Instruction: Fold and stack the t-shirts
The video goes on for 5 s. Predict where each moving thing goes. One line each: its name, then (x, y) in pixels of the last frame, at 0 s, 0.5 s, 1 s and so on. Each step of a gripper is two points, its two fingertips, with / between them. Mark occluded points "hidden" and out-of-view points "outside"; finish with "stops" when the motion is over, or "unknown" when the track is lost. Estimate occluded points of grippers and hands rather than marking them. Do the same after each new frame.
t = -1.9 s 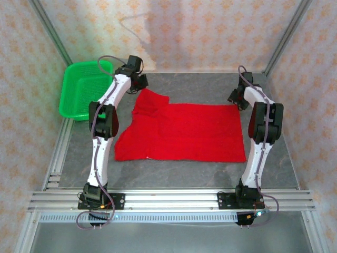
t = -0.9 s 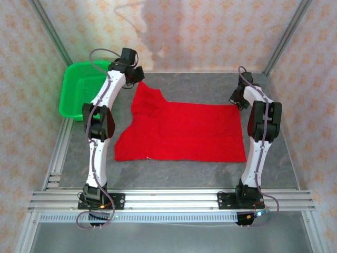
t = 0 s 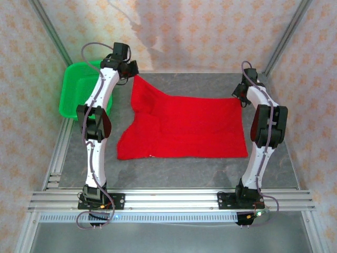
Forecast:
red t-shirt: (180, 125) (178, 112) (179, 113) (179, 115) (179, 119) (178, 123) stops
robot's left gripper: (133, 72)/(133, 72) (131, 57)/(131, 57) (134, 67)/(134, 67) (130, 75)/(130, 75) (127, 80)/(127, 80) (121, 97)/(121, 97) (120, 112)/(120, 112) (119, 117)/(123, 116) (133, 97)/(143, 95) (142, 105)/(149, 104) (143, 103)/(150, 103)
robot's right gripper: (241, 97)/(242, 97) (243, 98)/(244, 98) (243, 97)/(243, 97) (243, 100)/(243, 100) (244, 104)/(244, 104) (243, 116)/(243, 116) (240, 125)/(241, 125) (238, 127)/(240, 128) (227, 119)/(237, 128) (218, 120)/(228, 128) (217, 120)/(227, 129)

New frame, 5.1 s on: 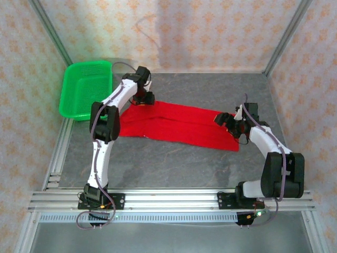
robot's left gripper: (144, 104)/(151, 104) (149, 105)/(150, 105) (151, 111)/(151, 111) (155, 119)/(155, 119) (151, 120)/(161, 119) (151, 106)/(156, 105) (144, 117)/(150, 116) (140, 121)/(147, 119) (134, 133)/(142, 130) (139, 113)/(145, 110) (142, 121)/(146, 119)
robot's right gripper: (216, 121)/(227, 129) (216, 118)/(226, 126) (216, 115)/(226, 123) (215, 116)/(226, 124) (215, 116)/(225, 125) (214, 115)/(225, 124) (200, 110)/(210, 120) (198, 108)/(207, 118) (201, 107)/(210, 117) stops

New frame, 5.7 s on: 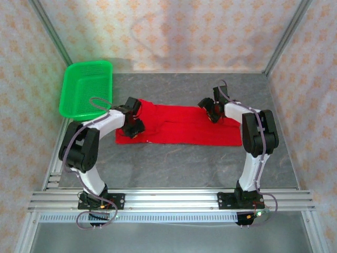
robot's left gripper: (137, 134)/(141, 131) (139, 118)/(144, 114) (141, 118)/(145, 115) (139, 128)/(144, 125) (137, 134)/(143, 131) (130, 124)/(135, 121) (129, 126)/(133, 124) (130, 130)/(130, 130) (126, 132)/(126, 132) (126, 126)/(127, 125) (147, 117)/(148, 117)

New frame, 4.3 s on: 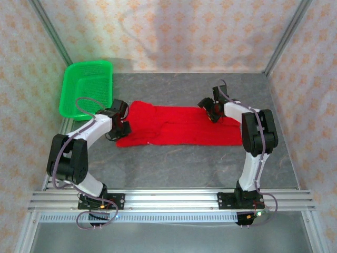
red t-shirt: (180, 126) (180, 126) (180, 127) (181, 128) (183, 128) (185, 128) (185, 128) (185, 128) (185, 128) (186, 126) (189, 127)
robot's left gripper: (124, 135)/(124, 135) (139, 110)/(140, 110) (148, 126)/(149, 126) (148, 135)/(150, 134) (124, 113)/(130, 110) (124, 119)/(127, 117) (127, 120)/(131, 119) (129, 123)/(131, 122) (129, 122)/(129, 122) (124, 122)/(124, 122) (116, 119)/(116, 119)
robot's right gripper: (201, 107)/(210, 118) (201, 108)/(210, 118) (201, 108)/(210, 118) (201, 107)/(210, 118) (204, 109)/(214, 118) (210, 110)/(222, 119) (217, 109)/(229, 119) (218, 111)/(230, 120) (224, 115)/(236, 124) (228, 113)/(239, 122) (233, 116)/(243, 125)

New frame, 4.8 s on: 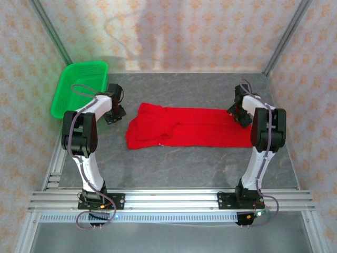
red t-shirt: (189, 127) (190, 127) (190, 127) (188, 126) (180, 125) (177, 125) (177, 125) (177, 125) (176, 124) (173, 123) (171, 124)
robot's left gripper: (116, 120)/(116, 120) (127, 113)/(129, 112) (147, 112)/(152, 111) (150, 114)/(154, 113) (158, 93)/(163, 91) (149, 72)/(158, 64) (114, 67)/(127, 58) (151, 106)/(163, 101) (159, 107)/(169, 103) (160, 99)/(171, 96) (161, 100)/(173, 98)
robot's right gripper: (233, 116)/(243, 125) (231, 114)/(242, 125) (227, 113)/(240, 123) (223, 123)/(235, 133) (192, 137)/(204, 149) (185, 112)/(197, 125) (204, 111)/(219, 117) (200, 128)/(210, 133) (204, 147)/(215, 155) (193, 157)/(203, 164) (175, 168)/(187, 175)

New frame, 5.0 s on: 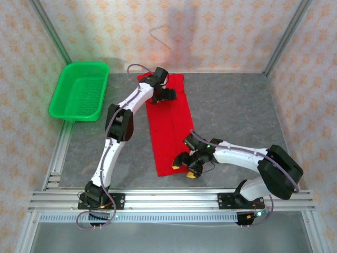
red t-shirt: (171, 124) (171, 124) (171, 124) (171, 124) (170, 124) (170, 126) (170, 125) (169, 120) (168, 116) (169, 113) (169, 113)
robot's left gripper: (160, 100)/(173, 98) (142, 107)/(156, 103) (151, 165)/(160, 161) (156, 172)/(165, 168) (158, 172)/(164, 170) (160, 165)/(160, 165) (155, 174)/(155, 174) (147, 153)/(147, 153) (150, 127)/(150, 127) (149, 117)/(149, 117) (150, 115)/(150, 115)
robot's right gripper: (175, 168)/(187, 175) (192, 156)/(204, 164) (194, 163)/(205, 169) (193, 165)/(203, 170) (191, 165)/(199, 168) (195, 165)/(195, 165) (192, 173)/(192, 173) (185, 144)/(185, 144) (189, 124)/(189, 124) (189, 115)/(189, 115) (188, 114)/(188, 115)

